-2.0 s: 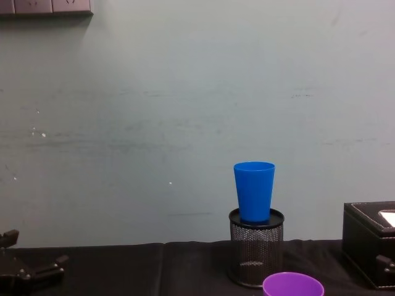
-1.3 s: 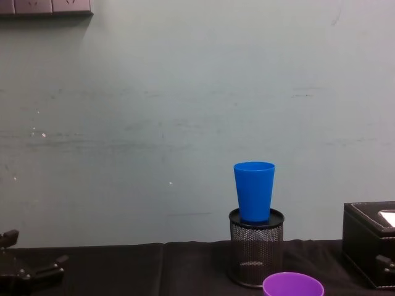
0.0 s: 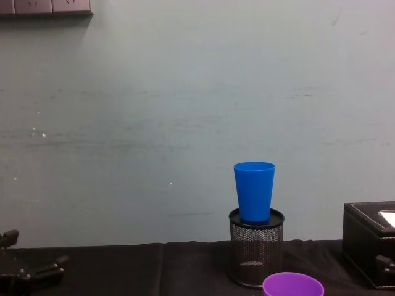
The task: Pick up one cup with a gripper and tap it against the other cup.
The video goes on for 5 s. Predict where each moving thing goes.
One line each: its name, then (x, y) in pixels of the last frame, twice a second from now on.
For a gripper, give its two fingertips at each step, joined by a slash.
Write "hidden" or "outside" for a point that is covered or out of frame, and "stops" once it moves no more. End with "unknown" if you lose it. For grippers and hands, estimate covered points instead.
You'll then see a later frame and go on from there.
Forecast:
right black gripper: (379, 261)/(394, 239) (379, 261)/(394, 239) (379, 261)/(394, 239) (379, 261)/(394, 239) (381, 263)/(394, 240) (384, 266)/(394, 243) outside (303, 295)/(343, 292) (281, 295)/(322, 288) (272, 295)/(312, 283) (271, 287)/(307, 274)

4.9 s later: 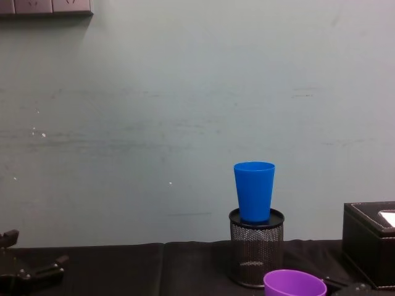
purple plastic cup: (294, 295) (294, 262) (294, 242) stops
right black gripper: (272, 295)/(307, 284) (270, 252)/(310, 232) (269, 230)/(310, 211) stops

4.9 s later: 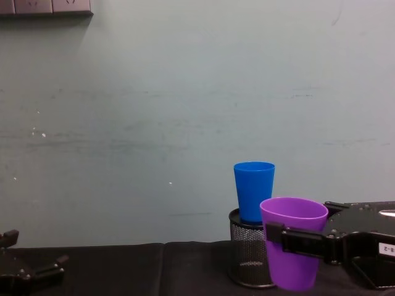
purple plastic cup: (294, 244) (291, 239) (283, 213) (273, 206) (268, 209) (267, 208) (267, 208) stops
right black gripper: (268, 231)/(309, 212) (265, 228)/(306, 208) (259, 201)/(297, 187) (251, 192)/(288, 183) (246, 195)/(282, 187) (245, 194)/(280, 186) stops

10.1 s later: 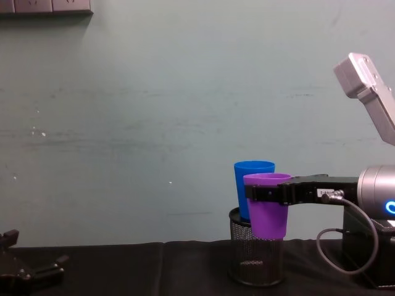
purple plastic cup: (268, 205) (268, 205) (268, 205) (268, 205) (268, 205) (271, 212) (274, 219) (277, 231) (280, 267) (283, 295) (283, 295)
right black gripper: (246, 192)/(281, 183) (246, 192)/(281, 183) (246, 192)/(281, 183) (246, 192)/(281, 183) (246, 192)/(281, 183) (249, 199)/(284, 188) (251, 205)/(288, 194) (253, 219)/(291, 205) (256, 260)/(295, 240) (263, 286)/(303, 262) (289, 249)/(332, 229)

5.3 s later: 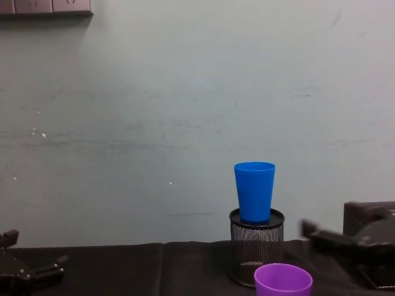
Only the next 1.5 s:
right black gripper: (304, 227)/(350, 208) (320, 234)/(366, 215) (336, 241)/(382, 222) (349, 247)/(394, 228)

